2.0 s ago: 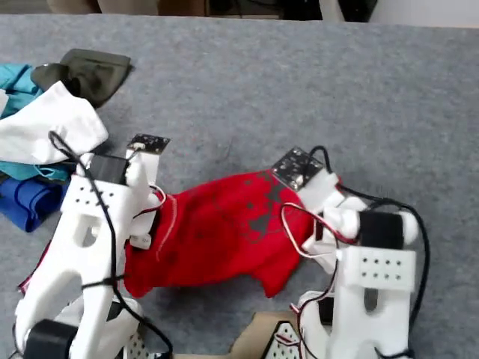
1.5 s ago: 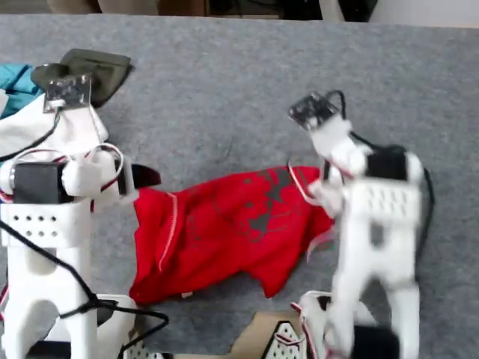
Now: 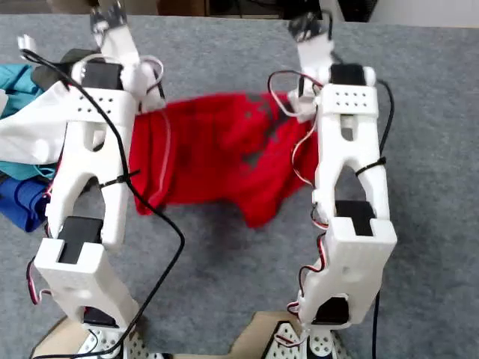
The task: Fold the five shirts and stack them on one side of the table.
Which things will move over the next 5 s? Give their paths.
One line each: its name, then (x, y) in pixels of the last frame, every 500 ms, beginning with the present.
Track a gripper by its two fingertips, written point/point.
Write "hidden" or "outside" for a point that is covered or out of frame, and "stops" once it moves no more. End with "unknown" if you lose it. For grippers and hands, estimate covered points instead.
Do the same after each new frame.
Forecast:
red shirt with gray print: (226, 151) (230, 152) (231, 152) (226, 154) (223, 157) (221, 157) (219, 159) (219, 166) (223, 185) (228, 194) (233, 203)
left gripper: (155, 110)/(150, 111) (166, 135)/(148, 137) (169, 151)/(142, 153) (155, 164)/(137, 166) (142, 185)/(135, 185) (133, 190)/(127, 188) (120, 173)/(110, 181) (112, 159)/(97, 177) (117, 157)/(100, 175) (134, 150)/(115, 165) (152, 143)/(130, 156)
right gripper: (305, 102)/(312, 104) (308, 108)/(315, 109) (303, 118)/(310, 119) (287, 148)/(294, 149) (285, 184)/(292, 183) (298, 195)/(309, 192) (277, 182)/(296, 176) (259, 185)/(277, 179) (277, 204)/(286, 201) (280, 184)/(294, 182) (283, 164)/(302, 162)

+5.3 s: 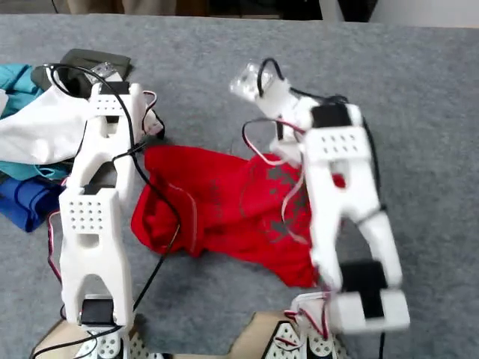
red shirt with gray print: (237, 209) (237, 209) (237, 209) (233, 204) (229, 198) (225, 193) (223, 187) (222, 178) (221, 169) (219, 173) (218, 191)
left gripper: (162, 138)/(139, 150) (162, 141)/(141, 153) (164, 153)/(145, 156) (167, 135)/(155, 135) (158, 120)/(153, 122) (148, 125)/(143, 127) (141, 127)/(137, 129) stops
right gripper: (285, 152)/(307, 150) (284, 132)/(306, 134) (291, 128)/(311, 132) (293, 126)/(313, 131) (290, 135)/(310, 138) (282, 152)/(302, 152) (280, 155)/(298, 153) (288, 138)/(301, 137) (296, 121)/(303, 121) (277, 175)/(284, 174) (284, 212)/(292, 209)

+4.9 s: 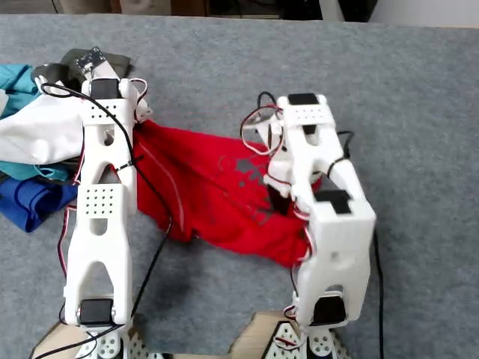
red shirt with gray print: (218, 189) (218, 196) (219, 195) (219, 194) (224, 180) (228, 160) (230, 161) (225, 165) (228, 175) (229, 178) (230, 180)
right gripper: (283, 214)/(290, 212) (287, 204)/(303, 197) (284, 185)/(297, 181) (282, 166)/(290, 165) (295, 126)/(301, 126) (303, 103)/(309, 104) (311, 117)/(318, 117) (287, 173)/(293, 172) (290, 197)/(298, 194) (300, 179)/(312, 176) (309, 157)/(326, 155)

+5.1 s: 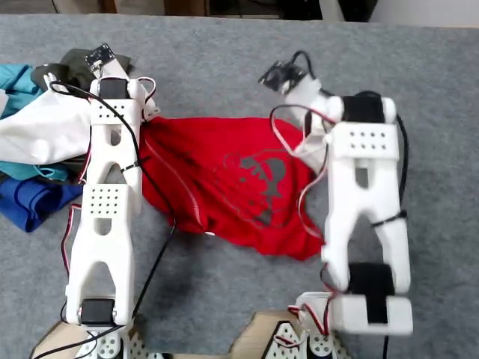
right gripper: (311, 153)/(329, 150) (295, 157)/(314, 155) (276, 182)/(292, 177) (278, 184)/(290, 179) (291, 167)/(301, 165) (301, 145)/(308, 144) (307, 118)/(313, 119) (313, 109)/(320, 110) (303, 135)/(310, 135) (284, 179)/(292, 177) (284, 193)/(297, 188)

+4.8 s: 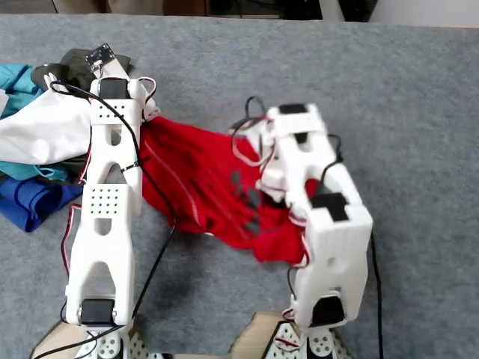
red shirt with gray print: (228, 188) (230, 188) (230, 188) (230, 188) (232, 187) (234, 186) (233, 160) (234, 125) (247, 149) (263, 188) (269, 197)
left gripper: (148, 121)/(144, 123) (148, 121)/(144, 123) (148, 121)/(144, 123) (148, 121)/(144, 123) (148, 121)/(144, 123) (148, 121)/(144, 123) (140, 98)/(135, 101) (116, 35)/(110, 38) (91, 66)/(83, 69) (66, 121)/(56, 125) (77, 146)/(68, 149)
right gripper: (278, 207)/(286, 203) (293, 171)/(313, 164) (296, 145)/(322, 149) (299, 153)/(324, 156) (305, 147)/(323, 150) (313, 138)/(322, 140) (329, 81)/(337, 83) (372, 21)/(381, 21) (419, 51)/(426, 55) (467, 103)/(469, 113) (472, 99)/(478, 105)

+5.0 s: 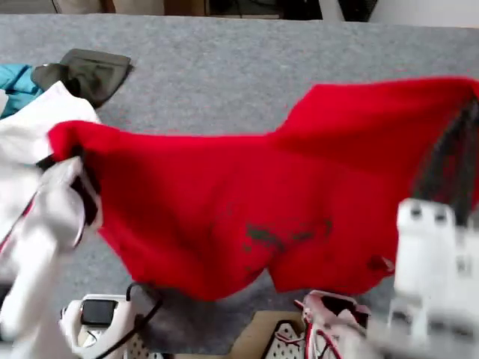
red shirt with gray print: (269, 197) (257, 186) (245, 200) (240, 209) stops
left gripper: (77, 146)/(68, 149) (130, 131)/(123, 134) (150, 149)/(143, 151) (159, 155)/(138, 161) (159, 145)/(132, 150) (156, 138)/(134, 147) (153, 132)/(135, 143) (150, 131)/(136, 142) (147, 132)/(136, 142) (151, 130)/(136, 142) (153, 131)/(135, 142)
right gripper: (472, 99)/(478, 105) (394, 75)/(402, 76) (341, 105)/(349, 106) (321, 130)/(329, 131) (320, 138)/(328, 139) stops

